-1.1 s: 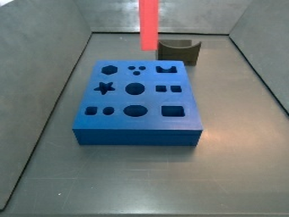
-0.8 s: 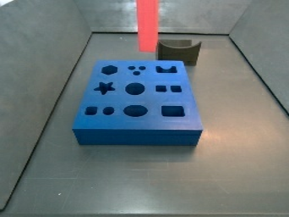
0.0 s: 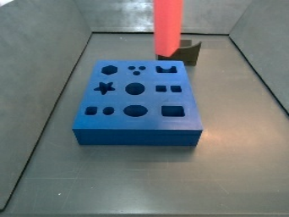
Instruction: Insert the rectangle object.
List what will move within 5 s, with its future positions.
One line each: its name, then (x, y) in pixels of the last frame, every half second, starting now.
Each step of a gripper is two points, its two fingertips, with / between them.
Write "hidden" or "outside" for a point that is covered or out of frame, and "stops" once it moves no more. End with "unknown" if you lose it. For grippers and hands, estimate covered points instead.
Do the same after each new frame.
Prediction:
red rectangular block: (168, 5) (178, 8) (174, 17) (174, 28) (178, 46) (182, 64) (182, 73) (180, 73) (177, 77) (175, 84) (173, 92)
gripper: outside outside outside (176, 13)/(170, 6) (178, 27)/(178, 17) (185, 55)/(185, 44) (184, 64)/(182, 53) (179, 65)/(177, 53) (174, 67)/(171, 55) (169, 72)/(166, 59) (170, 82)/(167, 69)

